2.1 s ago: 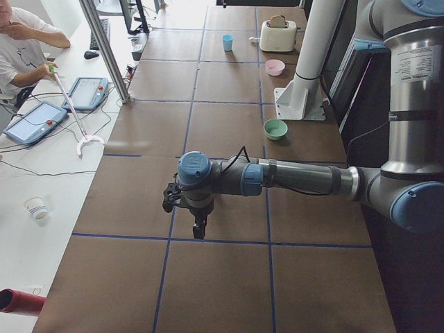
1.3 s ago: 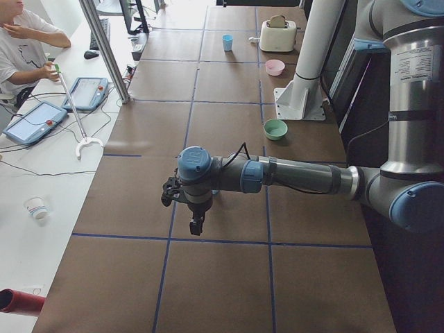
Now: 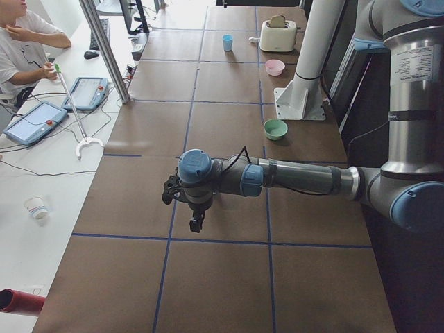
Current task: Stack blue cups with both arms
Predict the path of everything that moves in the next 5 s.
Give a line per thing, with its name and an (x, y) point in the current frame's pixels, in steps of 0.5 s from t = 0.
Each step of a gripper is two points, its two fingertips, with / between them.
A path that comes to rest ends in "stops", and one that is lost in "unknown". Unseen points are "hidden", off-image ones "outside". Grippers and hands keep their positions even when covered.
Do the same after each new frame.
light blue cup: hidden hidden hidden (214, 185) hidden hidden hidden hidden (225, 91) (224, 93) (222, 95)
robot's left gripper: (200, 227)/(207, 204) (204, 213)/(209, 191) (210, 200)/(211, 181) (211, 201)/(212, 182) (210, 200)/(212, 185) (211, 185)/(211, 185) (216, 124)/(216, 124) (231, 97)/(231, 96) (226, 95)/(226, 94) (225, 96)/(224, 96) (223, 99)/(223, 98)

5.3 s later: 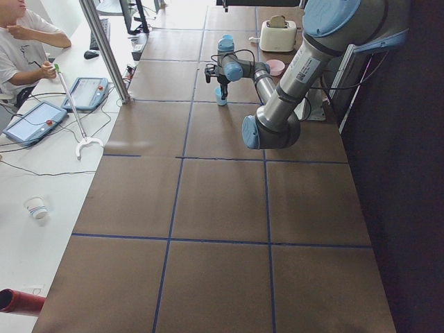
light blue cup: (228, 42) hidden hidden hidden hidden hidden hidden hidden (222, 72) hidden hidden
robot's left gripper: (224, 99)/(223, 98) (225, 98)/(223, 87) (224, 99)/(223, 87) (224, 100)/(223, 87) (225, 101)/(223, 89) (225, 101)/(223, 89) (223, 102)/(221, 89) (222, 114)/(224, 101) (222, 123)/(224, 110) stops
robot's right gripper: (226, 10)/(224, 6) (227, 17)/(225, 13) (228, 29)/(227, 24) (227, 33)/(227, 28) (229, 38)/(228, 33) (228, 39)/(228, 37) (224, 39)/(224, 39) (222, 53)/(222, 53) (224, 68)/(224, 68) (223, 76)/(223, 76) (223, 78)/(223, 78)

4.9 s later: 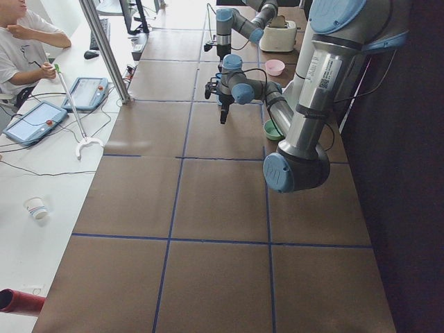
robot's left gripper: (223, 123)/(225, 111) (223, 123)/(225, 111) (223, 123)/(225, 111) (221, 123)/(224, 110) (206, 143)/(213, 129) (185, 181)/(197, 164) (176, 214)/(189, 193) (185, 224)/(195, 201) (197, 236)/(204, 211) (199, 238)/(207, 213) (200, 240)/(207, 216)
robot's right gripper: (223, 78)/(223, 78) (223, 79)/(223, 79) (221, 80)/(223, 78) (216, 74)/(221, 68) (214, 52)/(216, 46) (218, 27)/(217, 22) (223, 12)/(221, 7) (223, 7)/(221, 2) stops

